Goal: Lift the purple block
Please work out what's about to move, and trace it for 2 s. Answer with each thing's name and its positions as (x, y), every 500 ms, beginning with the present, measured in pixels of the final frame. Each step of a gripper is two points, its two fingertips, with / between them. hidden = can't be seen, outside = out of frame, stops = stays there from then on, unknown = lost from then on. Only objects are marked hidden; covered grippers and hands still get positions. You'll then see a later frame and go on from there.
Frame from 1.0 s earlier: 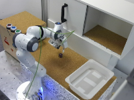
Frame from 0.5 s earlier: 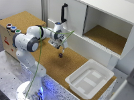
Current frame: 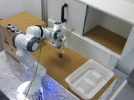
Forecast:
gripper: (63, 49)/(58, 46) (64, 50)/(58, 48) (66, 53)/(60, 50) (64, 52)/(58, 50) (64, 54)/(57, 52)

